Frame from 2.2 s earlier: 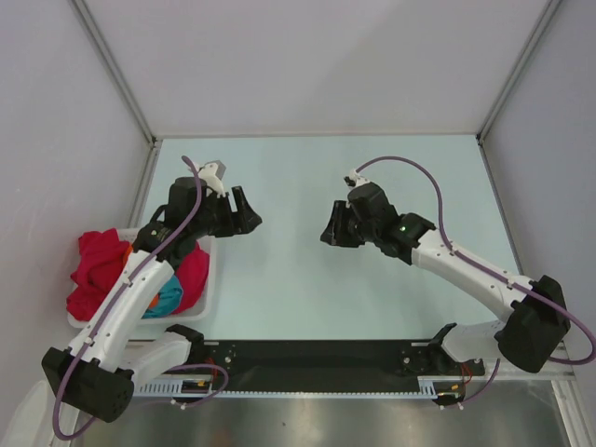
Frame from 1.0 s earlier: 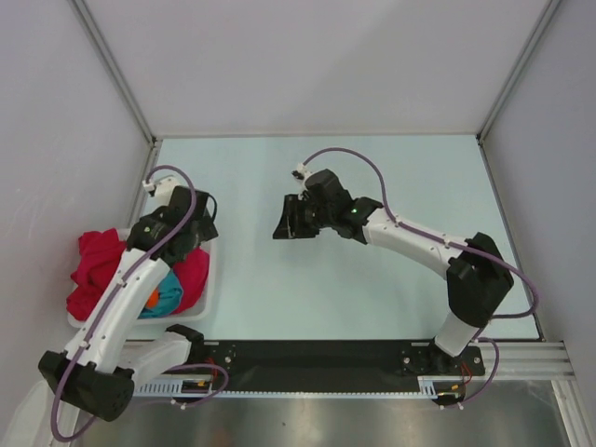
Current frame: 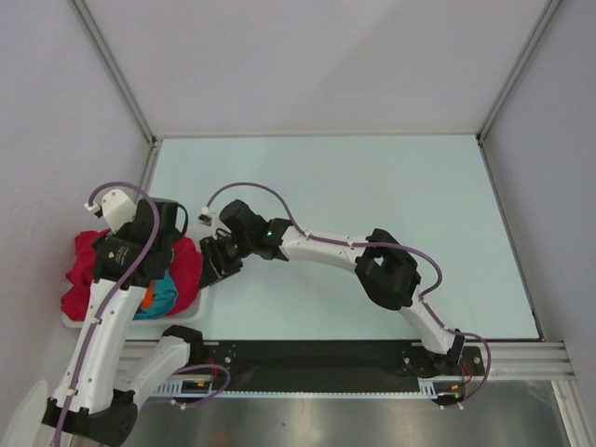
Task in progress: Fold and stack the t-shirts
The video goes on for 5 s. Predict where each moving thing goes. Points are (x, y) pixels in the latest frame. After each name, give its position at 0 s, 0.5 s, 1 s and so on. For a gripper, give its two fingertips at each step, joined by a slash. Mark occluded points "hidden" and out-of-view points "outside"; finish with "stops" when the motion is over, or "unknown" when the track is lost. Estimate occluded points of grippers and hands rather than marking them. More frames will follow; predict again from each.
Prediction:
white plastic laundry basket: (136, 278) (137, 278) (139, 278) (195, 237) (268, 206) (340, 175) (410, 160) (462, 173) (494, 187) (483, 184) (477, 183)
red t-shirt: (91, 275) (90, 276) (87, 281) (151, 239) (231, 195) (311, 151) (386, 127) (441, 135) (476, 146) (468, 146) (469, 149)
robot's left gripper: (124, 258)/(155, 231) (123, 257)/(155, 230) (124, 254)/(156, 227) (126, 252)/(159, 226) (127, 252)/(160, 227) (133, 252)/(167, 228) (143, 250)/(177, 229) (151, 250)/(185, 230) stops
robot's right gripper: (200, 288)/(208, 284) (203, 291)/(213, 287) (204, 287)/(204, 287) (262, 232)/(263, 232) (330, 197)/(330, 198) (375, 194)/(376, 195) (430, 201)/(431, 202) (481, 216)/(482, 217) (490, 231)/(490, 232) (482, 230)/(483, 234) (477, 229)/(481, 237)

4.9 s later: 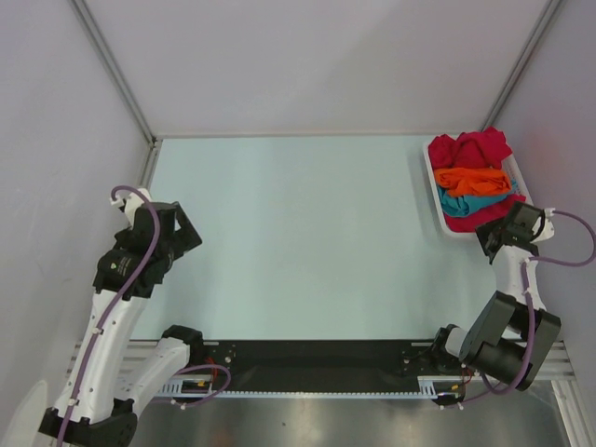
white plastic laundry basket: (479, 184) (435, 175) (376, 170) (376, 170) (377, 170) (378, 170) (379, 172) (381, 174) (397, 183) (439, 202) (461, 210)
red t-shirt: (469, 150) (419, 144) (344, 142) (344, 142) (344, 142) (345, 143) (347, 144) (349, 146) (365, 152) (408, 166) (433, 170)
robot's left gripper: (154, 252)/(188, 233) (159, 252)/(193, 234) (159, 252)/(193, 235) (161, 251)/(195, 234) (160, 250)/(194, 233) (160, 250)/(194, 234) (161, 251)/(195, 234) (162, 251)/(195, 234) (166, 250)/(200, 235) (177, 250)/(210, 237) (192, 253)/(222, 242)
robot's right gripper: (478, 229)/(482, 238) (431, 183)/(436, 189) (441, 192)/(441, 192) (405, 176)/(410, 179) (398, 187)/(405, 190) (410, 188)/(419, 194) (430, 193)/(440, 199) (433, 197)/(433, 197) (443, 211)/(443, 211) (498, 236)/(498, 236) (515, 252)/(515, 252)

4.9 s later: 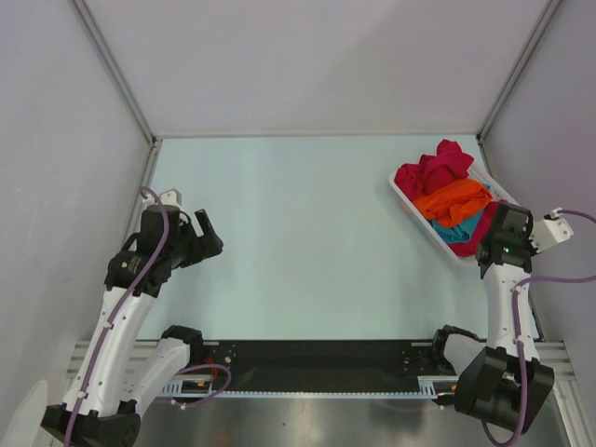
white plastic laundry basket: (461, 210) (461, 210) (461, 210) (461, 210) (473, 206) (498, 203) (496, 202) (494, 201) stops
red t-shirt: (433, 170) (433, 170) (437, 168) (441, 166) (455, 164) (489, 163) (484, 164) (478, 165) (477, 166) (474, 165) (465, 161)
robot's left gripper: (190, 253)/(220, 242) (195, 255)/(224, 245) (195, 255)/(224, 246) (193, 255)/(223, 245) (191, 256)/(221, 246) (191, 253)/(221, 243) (191, 253)/(221, 244) (190, 253)/(220, 243) (193, 242)/(224, 237) (196, 241)/(226, 235) (203, 243)/(232, 238)
robot's right gripper: (513, 251)/(513, 251) (478, 230)/(478, 230) (403, 195)/(404, 195) (375, 215)/(376, 215) (394, 203)/(395, 204) (422, 199)/(423, 200) (421, 179)/(427, 181) (456, 152)/(468, 158) (483, 148)/(497, 157) (472, 167)/(472, 167) (453, 134)/(453, 134)

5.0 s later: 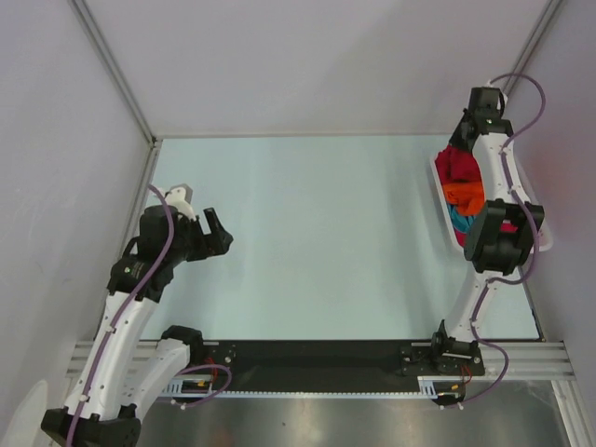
red t-shirt: (470, 165) (388, 142) (290, 163) (300, 202) (306, 222) (310, 222) (313, 224) (315, 227) (313, 224) (303, 209) (290, 223)
robot's left gripper: (201, 242)/(230, 237) (207, 241)/(236, 236) (207, 242)/(235, 237) (205, 243)/(233, 238) (227, 254)/(250, 245) (235, 246)/(258, 234) (239, 241)/(260, 230) (254, 235)/(254, 235) (244, 208)/(244, 208) (211, 183)/(211, 183) (198, 186)/(198, 186)
robot's right gripper: (458, 146)/(458, 146) (375, 88)/(375, 88) (331, 111)/(331, 111) (334, 181)/(334, 181) (339, 179)/(339, 179) (349, 180)/(349, 180) (354, 194)/(354, 194) (356, 195)/(356, 195) (357, 197)/(357, 197) (371, 182)/(371, 182) (374, 184)/(374, 184)

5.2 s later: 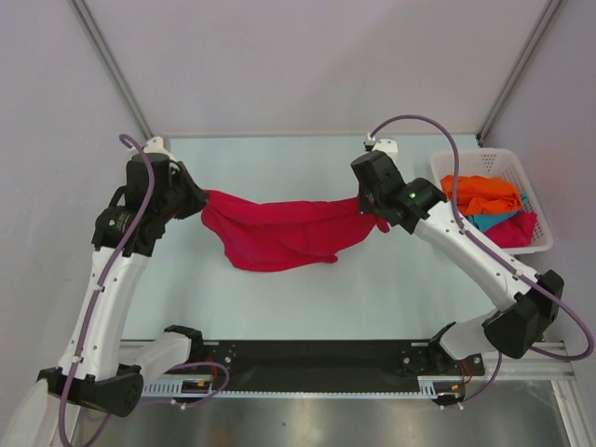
red t-shirt: (285, 231) (286, 240) (296, 246) (300, 251) (295, 255) (285, 261) stops
robot's left gripper: (205, 194)/(205, 194) (208, 201)/(208, 201) (218, 235)/(218, 235) (238, 270)/(238, 270) (228, 280)/(253, 266) (218, 255)/(246, 241) (211, 256)/(240, 241) (200, 252)/(227, 234) (203, 264)/(224, 246) (209, 272)/(227, 257) (218, 263)/(219, 263)
robot's right gripper: (367, 200)/(367, 200) (362, 208)/(363, 208) (367, 222)/(367, 222) (360, 220)/(365, 220) (362, 204)/(367, 205) (368, 211)/(372, 211) (369, 212)/(373, 212) (374, 214)/(378, 214) stops

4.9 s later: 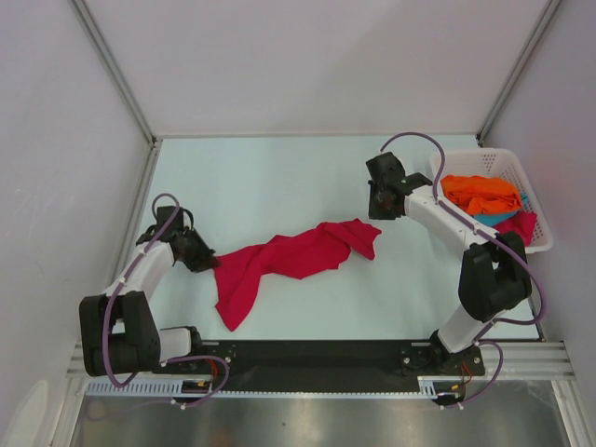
red t-shirt: (284, 262) (283, 260) (277, 243) (273, 246) stops
robot's left gripper: (218, 264)/(219, 263) (219, 257)/(219, 257) (200, 195)/(200, 195) (201, 205)/(201, 205) (203, 211)/(203, 211) (203, 210)/(203, 210) (201, 210)/(201, 210) stops
robot's right gripper: (375, 216)/(379, 217) (376, 216)/(379, 217) (374, 221)/(380, 221) (369, 229)/(377, 229) (361, 234)/(367, 234) (356, 249)/(365, 249) (357, 255)/(362, 255) (355, 256)/(355, 256) (356, 206)/(356, 206) (358, 235)/(366, 235) (356, 254)/(364, 253)

